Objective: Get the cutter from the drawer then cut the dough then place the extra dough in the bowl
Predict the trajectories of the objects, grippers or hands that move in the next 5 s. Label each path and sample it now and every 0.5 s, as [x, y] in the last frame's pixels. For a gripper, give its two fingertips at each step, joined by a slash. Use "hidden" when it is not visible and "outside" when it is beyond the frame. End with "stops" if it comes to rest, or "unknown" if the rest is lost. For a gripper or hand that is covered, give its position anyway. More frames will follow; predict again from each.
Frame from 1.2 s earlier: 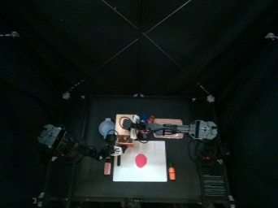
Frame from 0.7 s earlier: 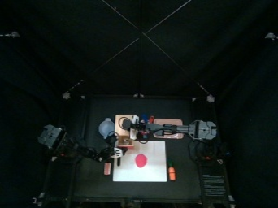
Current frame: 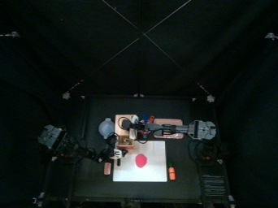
left gripper: [126, 150]/[128, 152] [123, 153]/[125, 155] [117, 145]/[119, 149] [112, 137]/[113, 142] [108, 134]/[109, 140] [107, 136]/[108, 142] [108, 137]/[108, 143] [108, 137]/[108, 144] [108, 138]/[108, 145] [106, 139]/[106, 146] [106, 137]/[107, 144]
right gripper: [128, 131]/[128, 124] [128, 131]/[128, 124] [126, 135]/[126, 129] [124, 139]/[124, 134] [124, 141]/[124, 136] [124, 142]/[124, 137] [124, 143]/[124, 138] [125, 143]/[125, 139] [125, 142]/[125, 140] [124, 141]/[124, 139] [138, 147]/[137, 145]

